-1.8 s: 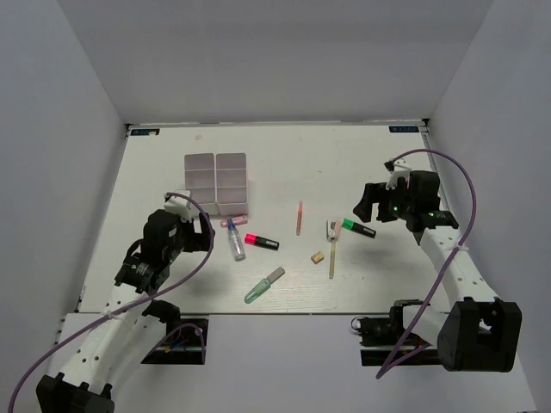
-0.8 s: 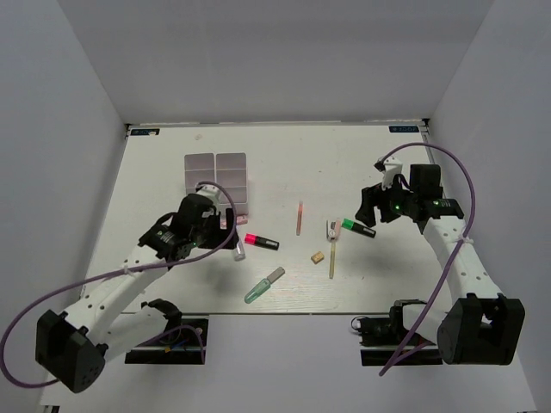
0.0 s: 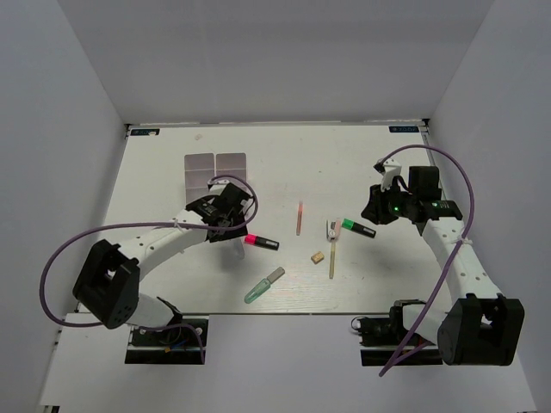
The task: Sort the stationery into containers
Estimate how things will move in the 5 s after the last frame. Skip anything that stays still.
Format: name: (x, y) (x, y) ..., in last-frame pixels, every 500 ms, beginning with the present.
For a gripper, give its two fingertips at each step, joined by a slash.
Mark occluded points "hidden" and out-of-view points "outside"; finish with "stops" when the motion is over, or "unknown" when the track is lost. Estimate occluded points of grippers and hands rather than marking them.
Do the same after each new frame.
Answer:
clear bottle with blue cap: (235, 240) (235, 240) hidden hidden hidden (194, 138) (207, 137) (207, 140) (204, 142) stops
robot's left gripper: (222, 235)/(240, 231) (225, 241)/(243, 237) (227, 242)/(242, 238) (228, 242)/(237, 240) (216, 195)/(226, 194) (191, 131)/(196, 130) (207, 128)/(210, 131) (208, 142)/(213, 146) (205, 138)/(210, 143) (205, 140)/(210, 145) (207, 144)/(211, 149)
robot's right gripper: (362, 213)/(366, 212) (362, 214)/(365, 213) (361, 215)/(365, 213) (361, 215)/(365, 213) (360, 216)/(364, 215) (358, 218)/(362, 216) (357, 221)/(361, 219) (356, 222)/(361, 221) (356, 225)/(361, 223) stops

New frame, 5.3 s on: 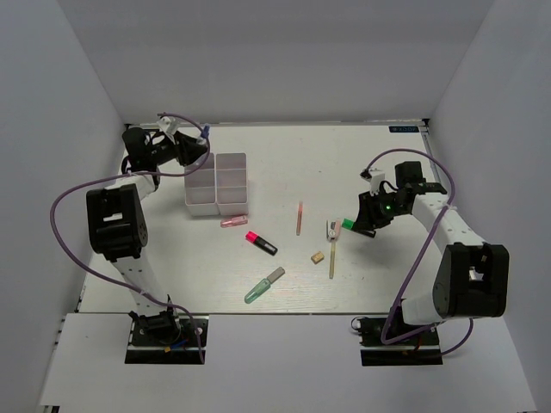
clear bottle with blue cap: (201, 144) (199, 145) (198, 146) (197, 147) (196, 155) (196, 164) stops
robot's left gripper: (204, 143)/(208, 148) (201, 144)/(206, 149) (200, 146)/(204, 151) (199, 149)/(203, 154) (193, 148)/(204, 159) (185, 138)/(198, 149) (241, 126)/(263, 142) (229, 239)/(229, 239) (190, 259)/(218, 266) (186, 258)/(214, 262) (186, 257)/(213, 260)
robot's right gripper: (354, 228)/(359, 226) (353, 229)/(358, 227) (352, 230)/(357, 228) (351, 231)/(357, 229) (351, 231)/(356, 228) (350, 231)/(355, 229) (344, 228)/(358, 219) (343, 225)/(356, 215) (355, 223)/(366, 211) (351, 229)/(355, 214) (347, 234)/(349, 220)

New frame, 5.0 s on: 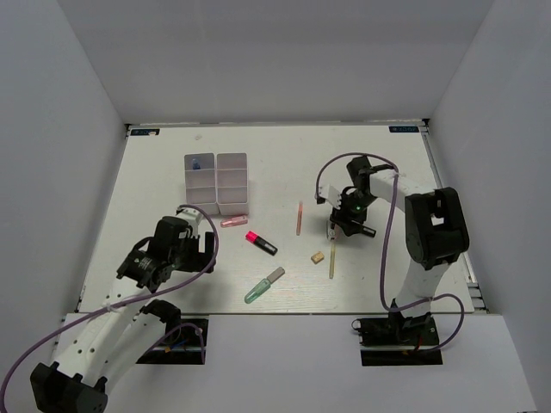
black highlighter with green cap: (359, 228) (358, 221) (342, 203) (269, 163) (235, 150) (229, 148) (232, 152) (234, 156) hidden hidden hidden
robot's left gripper: (186, 257)/(213, 260) (186, 255)/(213, 259) (184, 255)/(212, 258) (175, 248)/(203, 249) (170, 248)/(198, 247) (171, 247)/(200, 247) (172, 247)/(200, 247) (172, 247)/(200, 247) (188, 247)/(188, 247) (175, 246)/(202, 247) (175, 246)/(202, 247)
robot's right gripper: (347, 235)/(349, 221) (353, 229)/(354, 225) (340, 198)/(341, 193) (260, 167)/(261, 160) (226, 144)/(228, 138) (223, 142)/(225, 136) (227, 150)/(229, 145) (230, 162)/(234, 150) (242, 150)/(242, 148) (286, 235)/(289, 227) (264, 250)/(271, 232)

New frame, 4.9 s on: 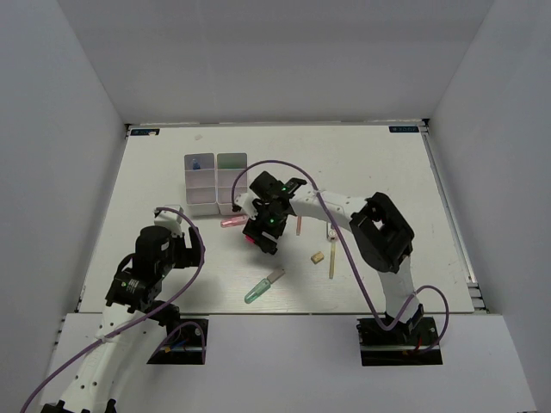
black highlighter with pink cap: (262, 244) (262, 244) (262, 243) (261, 235) (249, 204) (227, 168) (224, 154) (228, 158) (229, 166) stops
robot's left gripper: (175, 246)/(202, 247) (175, 246)/(202, 247) (175, 246)/(202, 246) (174, 245)/(201, 245) (173, 245)/(200, 245) (173, 245)/(200, 245) (173, 245)/(200, 245) (173, 245)/(201, 246) (173, 245)/(201, 246) (199, 253)/(204, 253) (214, 246)/(214, 246)
robot's right gripper: (264, 250)/(271, 233) (254, 248)/(261, 230) (252, 245)/(256, 231) (260, 249)/(262, 244) (237, 198)/(237, 191) (216, 167)/(217, 160) (215, 151)/(216, 144) (221, 152)/(222, 146) (222, 158)/(225, 147) (241, 144)/(241, 144) (317, 225)/(317, 225)

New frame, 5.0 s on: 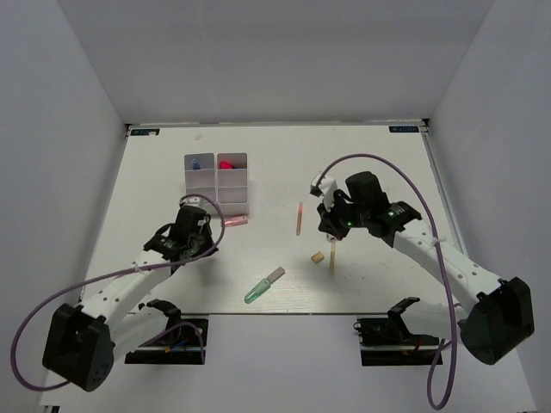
small translucent pink tube: (234, 221) (234, 221) (234, 221) (237, 222) (244, 224) hidden (250, 242) stops
robot's left gripper: (214, 246)/(214, 246) (211, 229)/(211, 229) (213, 224)/(213, 224) (220, 218)/(220, 218) (248, 221)/(248, 221) (248, 231)/(259, 233) (237, 222)/(237, 222) (245, 233)/(259, 248) (253, 235)/(257, 251) (249, 237)/(252, 254) (253, 234)/(255, 240)
robot's right gripper: (318, 227)/(318, 227) (326, 219)/(326, 219) stops

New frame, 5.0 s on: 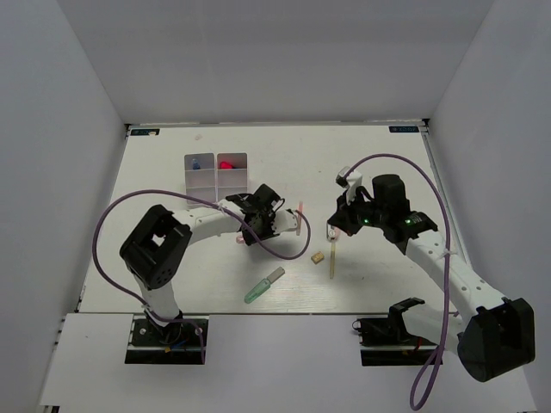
robot's left gripper: (253, 234)/(255, 240) (241, 205)/(247, 209) (207, 171)/(214, 173) (201, 165)/(207, 167) (203, 164)/(210, 166) (200, 169)/(211, 172) (206, 173)/(206, 173) (254, 242)/(265, 248) (246, 274)/(260, 286) (256, 275)/(268, 285) (259, 276)/(267, 281)
robot's right gripper: (328, 220)/(328, 220) (326, 222)/(327, 221) (326, 222)/(326, 222) (326, 223)/(326, 223) (325, 225)/(325, 225) (325, 225)/(325, 225) (321, 231)/(329, 221) (324, 233)/(331, 225) stops

